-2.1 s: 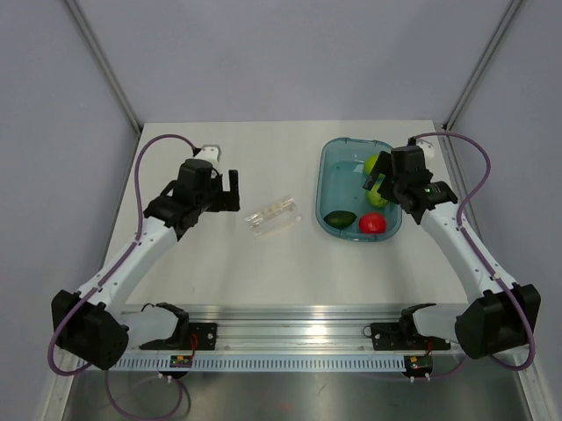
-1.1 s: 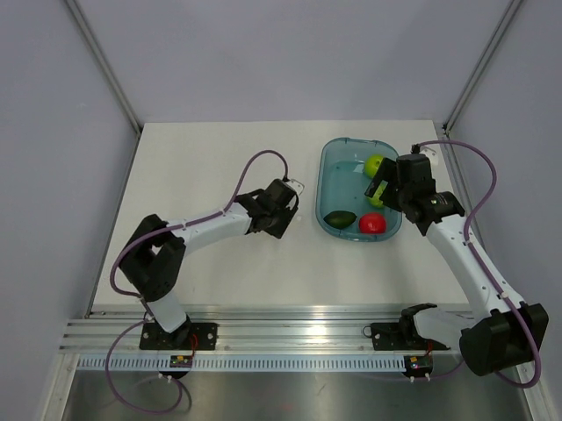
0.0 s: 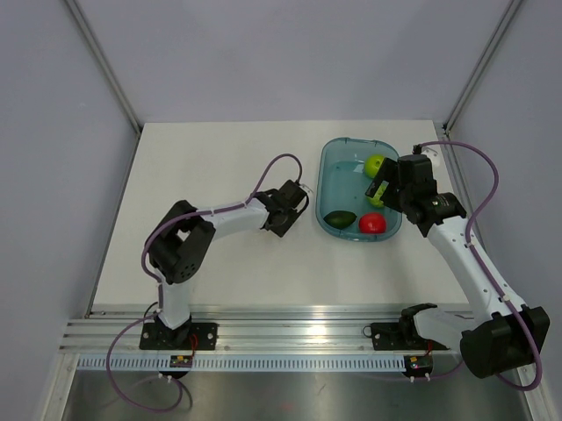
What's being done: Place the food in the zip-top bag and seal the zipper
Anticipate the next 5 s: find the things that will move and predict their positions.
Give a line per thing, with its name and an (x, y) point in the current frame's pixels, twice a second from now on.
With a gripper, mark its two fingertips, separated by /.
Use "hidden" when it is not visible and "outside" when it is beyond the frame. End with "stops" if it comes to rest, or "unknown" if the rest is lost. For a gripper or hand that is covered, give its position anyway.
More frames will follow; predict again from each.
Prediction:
clear zip-top bag: (273, 216) (273, 214) (268, 211) (266, 209) (272, 210) (275, 209) (283, 209) (286, 206) (289, 206) (279, 207) (264, 207)
robot's left gripper: (271, 222)/(280, 229) (277, 221)/(279, 222) (278, 216)/(278, 216) (275, 205)/(275, 205) (278, 201)/(278, 201) (278, 201)/(278, 201) (263, 203)/(263, 203) (266, 207)/(271, 206) (268, 206)/(275, 204) (273, 204)/(273, 204) (261, 195)/(261, 195)
robot's right gripper: (371, 188)/(399, 202) (370, 190)/(397, 203) (360, 194)/(387, 205) (306, 199)/(333, 203) (281, 199)/(305, 202) (286, 204)/(296, 206) (293, 199)/(293, 199) (284, 199)/(284, 199) (282, 199)/(282, 199) (279, 200)/(279, 200) (285, 200)/(285, 200)

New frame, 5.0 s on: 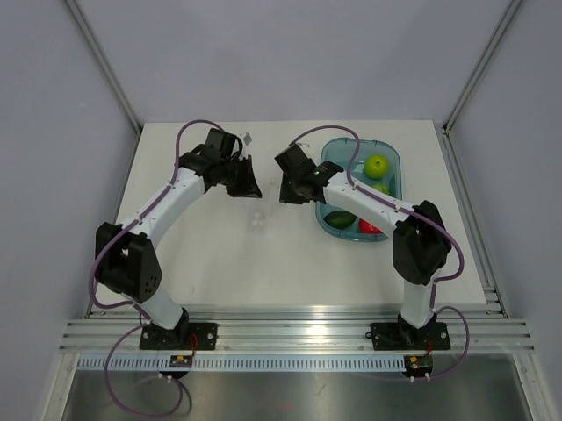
clear zip-top bag: (263, 207) (269, 198) (279, 188) (280, 202) (279, 203) (279, 201) (279, 201) (281, 201) (289, 202) (300, 202) (309, 201)
dark green avocado: (340, 219) (340, 219) (340, 219) (340, 219) (340, 219) (340, 219) (340, 219) (341, 214) (333, 193) (323, 183) (328, 187)
robot's left gripper: (261, 195)/(261, 195) (263, 202)/(263, 202) (273, 177)/(273, 177) (279, 194)/(279, 194) (279, 199)/(279, 199) (283, 195)/(283, 195) (282, 195)/(282, 195) (283, 195)/(283, 195) (292, 194)/(292, 194) (304, 197)/(304, 197) (314, 193)/(314, 193)
robot's right gripper: (285, 200)/(285, 200) (286, 199)/(287, 199) (299, 184)/(299, 184) (299, 195)/(306, 197) (294, 185)/(314, 190) (336, 203)/(356, 216) (330, 211)/(347, 226) (338, 210)/(352, 220) (323, 187)/(340, 192) (315, 178)/(332, 183) (323, 182)/(340, 188)

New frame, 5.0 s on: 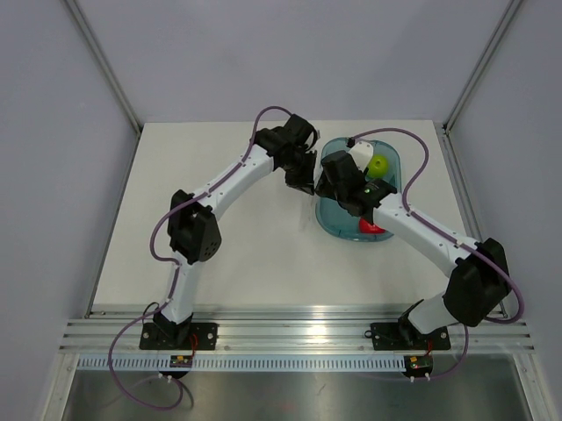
clear zip-top bag: (309, 201) (313, 201) (314, 200) (313, 201) (310, 203) (309, 204) (307, 203) (300, 198) stops
dark green avocado: (328, 187) (335, 196) (342, 210) (339, 214) (335, 212) stops
robot's left gripper: (314, 193)/(314, 193) (319, 194)/(319, 194) (319, 194)/(319, 194) (318, 196)/(318, 196) (317, 198)/(317, 198) (311, 201)/(317, 201) (311, 203)/(311, 203) (298, 189)/(298, 189) (297, 195)/(297, 195) stops
robot's right gripper: (323, 182)/(341, 188) (333, 188)/(351, 194) (337, 205)/(354, 212) (333, 194)/(354, 204) (320, 193)/(334, 199) (324, 199)/(324, 199) (325, 198)/(325, 198) (323, 193)/(323, 193) (316, 192)/(323, 196) (313, 185)/(331, 193) (322, 194)/(342, 204)

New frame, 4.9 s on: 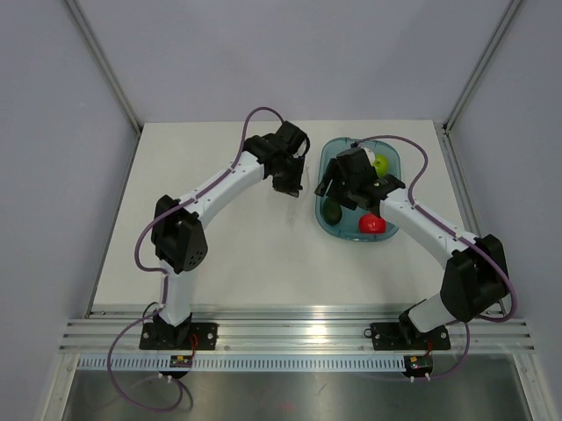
clear zip-top bag: (296, 198) (294, 197) (294, 197) (295, 196) (295, 196) (297, 197) (299, 198) (302, 199) (307, 202) (311, 201) (312, 201)
dark green avocado: (331, 211) (331, 211) (335, 204) (334, 204) (334, 202) (333, 195) (332, 188) stops
robot's left gripper: (298, 195)/(298, 195) (297, 197)/(297, 197) (297, 199)/(297, 199) (299, 196)/(299, 196) (299, 196)/(299, 196) (299, 196)/(299, 196) (304, 195)/(304, 195) (308, 196)/(308, 196) (314, 199)/(314, 199) stops
robot's right gripper: (317, 191)/(336, 199) (328, 210)/(351, 219) (333, 211)/(340, 213) (330, 197)/(352, 205) (335, 193)/(353, 207) (331, 197)/(342, 205) (348, 181)/(360, 190) (326, 168)/(339, 176) (330, 171)/(342, 180) (333, 175)/(346, 185) (331, 168)/(343, 179)

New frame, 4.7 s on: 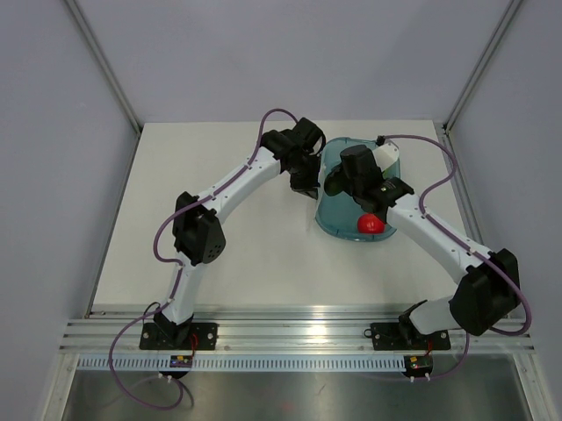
clear zip-top bag: (313, 200) (310, 202) (311, 202) (313, 200) (310, 200) (310, 201) (306, 191) (299, 172) (296, 180) (297, 199) (295, 203)
dark green avocado: (335, 182) (330, 186) (330, 190) (334, 195) (343, 207) (350, 211) stops
robot's left gripper: (317, 197)/(317, 197) (316, 199)/(316, 199) (320, 201)/(320, 201) (321, 194)/(321, 194) (310, 196)/(310, 196) (310, 196)/(310, 196) (308, 195)/(308, 195) (285, 173)/(285, 173) (282, 188)/(282, 188) (298, 196)/(298, 196) (300, 203)/(300, 203)
robot's right gripper: (336, 170)/(348, 180) (328, 171)/(340, 181) (327, 181)/(338, 190) (330, 184)/(342, 194) (338, 200)/(356, 211) (321, 186)/(341, 195) (315, 197)/(316, 197) (309, 160)/(309, 160) (301, 180)/(301, 180) (314, 197)/(314, 198) (309, 201)/(316, 204)

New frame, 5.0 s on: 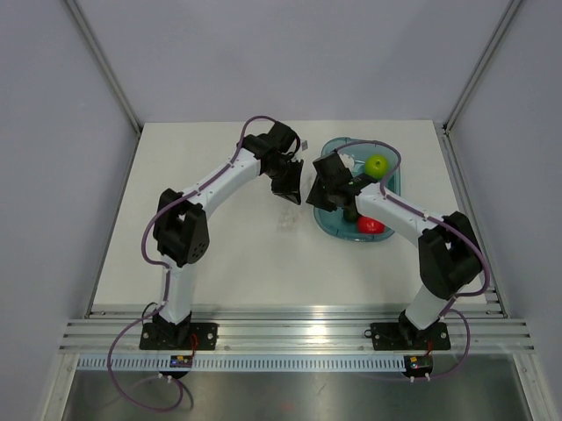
clear zip-top bag: (294, 203) (293, 202) (294, 201) (301, 202) (305, 203) (304, 199) (299, 199) (292, 202) (284, 202) (280, 202) (284, 206)
robot's left gripper: (300, 203)/(300, 203) (299, 203)/(299, 203) (297, 195)/(297, 195) (287, 196)/(287, 196) (283, 200)/(298, 200) (287, 199)/(298, 199) (292, 199)/(292, 199) (281, 199)/(281, 199) (277, 198)/(277, 198) stops
robot's right gripper: (308, 201)/(315, 204) (302, 199)/(311, 203) (298, 202)/(299, 203) (307, 200)/(307, 200) (305, 201)/(305, 201) (302, 198)/(302, 198) (302, 197)/(302, 197) (304, 201)/(306, 202) (298, 200)/(306, 202) (294, 202)/(304, 205) (294, 201)/(305, 205)

